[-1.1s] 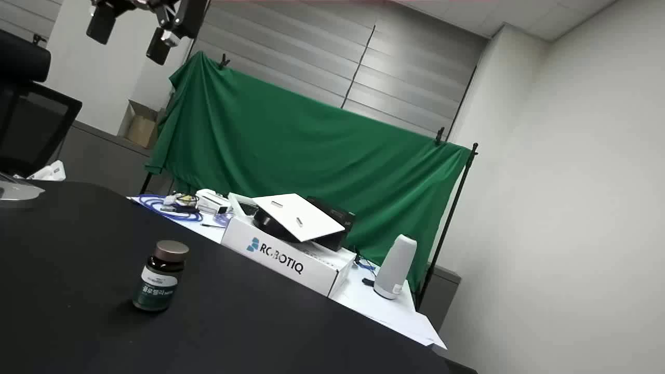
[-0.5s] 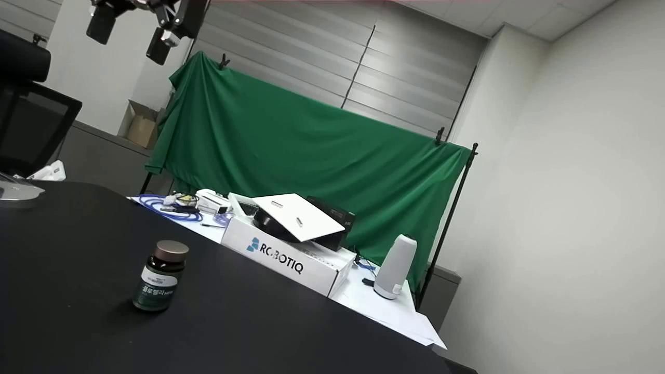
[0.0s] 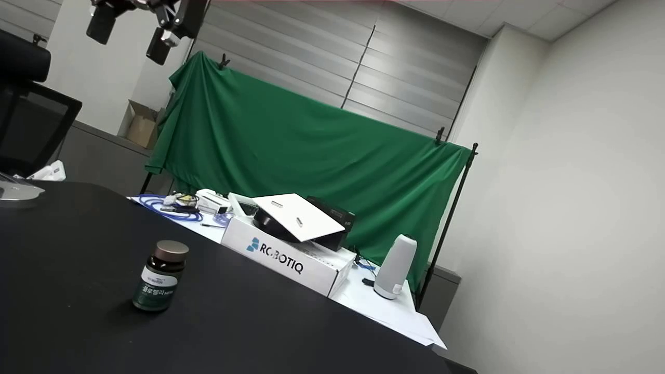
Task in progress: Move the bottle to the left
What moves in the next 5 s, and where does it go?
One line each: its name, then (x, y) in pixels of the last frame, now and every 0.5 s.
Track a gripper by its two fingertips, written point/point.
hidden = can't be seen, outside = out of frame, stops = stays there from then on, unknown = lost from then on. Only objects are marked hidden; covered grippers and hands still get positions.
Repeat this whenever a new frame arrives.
gripper: (155, 60)/(101, 41) (158, 62)/(104, 43) (198, 128)/(154, 111) (216, 173)/(178, 156) (222, 211)/(184, 193) (218, 221)/(180, 202) (206, 228)/(169, 209) (195, 242)/(157, 223) (192, 250)/(154, 231) (184, 258)/(157, 245) (182, 257)/(158, 245)

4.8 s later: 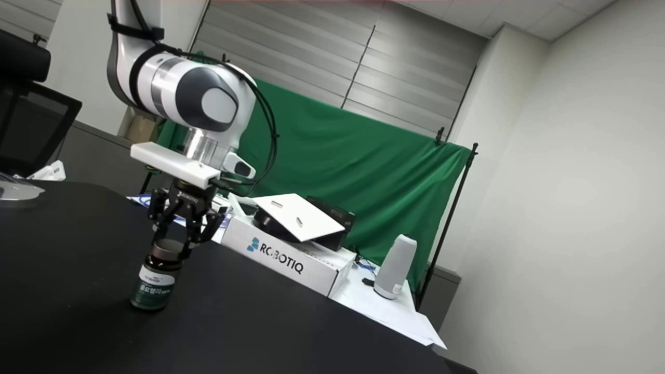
brown pill bottle with green label: (158, 275) (167, 246) (167, 207) (137, 190) (128, 187) (125, 187) (131, 196) (144, 210) (150, 218) stops
gripper: (183, 259)/(158, 247) (189, 234)/(164, 224) (187, 194)/(162, 186) (158, 175)/(131, 166) (147, 171)/(119, 162) (147, 171)/(119, 162) (152, 186)/(126, 178) (167, 203)/(144, 196) (166, 204)/(143, 198) (167, 207)/(143, 200) (180, 187)/(146, 177)

